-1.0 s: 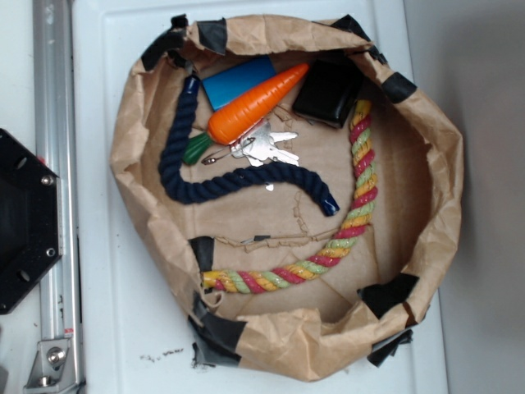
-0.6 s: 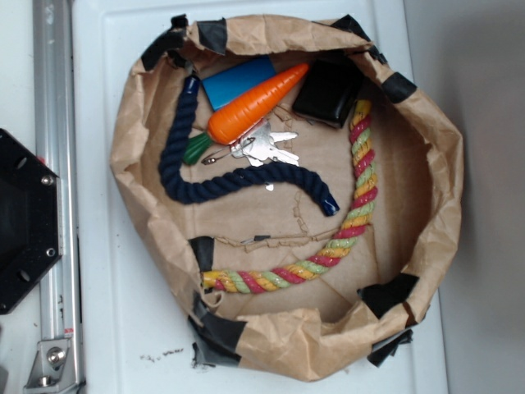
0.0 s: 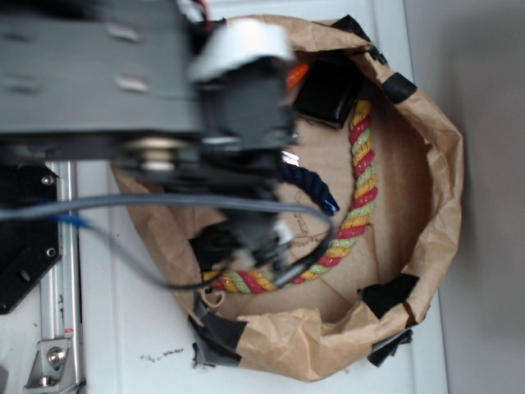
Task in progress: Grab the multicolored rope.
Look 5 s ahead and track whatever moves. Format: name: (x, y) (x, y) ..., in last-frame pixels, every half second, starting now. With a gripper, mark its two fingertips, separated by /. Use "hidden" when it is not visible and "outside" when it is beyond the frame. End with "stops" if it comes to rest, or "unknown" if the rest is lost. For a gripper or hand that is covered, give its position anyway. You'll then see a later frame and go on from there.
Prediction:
multicolored twisted rope: (335, 243) (335, 243) (335, 248) (335, 248) (335, 242) (323, 233) (321, 231) stops
robot's right gripper: (205, 171)/(253, 260) (272, 203)/(317, 268) (290, 256)/(333, 322) (293, 253)/(334, 317) (308, 269)/(332, 322) (286, 206)/(297, 236) (310, 191)/(326, 244) (313, 232)/(332, 309) (302, 250)/(314, 300) (308, 220)/(315, 246) (308, 218)/(313, 243)

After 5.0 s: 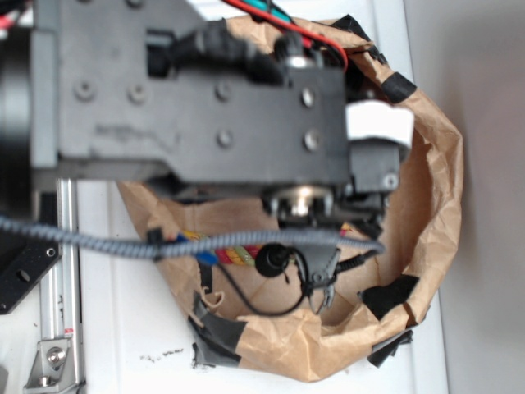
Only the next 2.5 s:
multicolored twisted rope: (320, 229) (323, 236) (326, 242) (327, 236) (327, 229) (327, 224)
robot's right gripper: (308, 218)/(313, 243) (295, 212)/(303, 252) (292, 229)/(302, 298) (302, 255)/(309, 300) (307, 260)/(312, 293) (316, 236)/(321, 273)

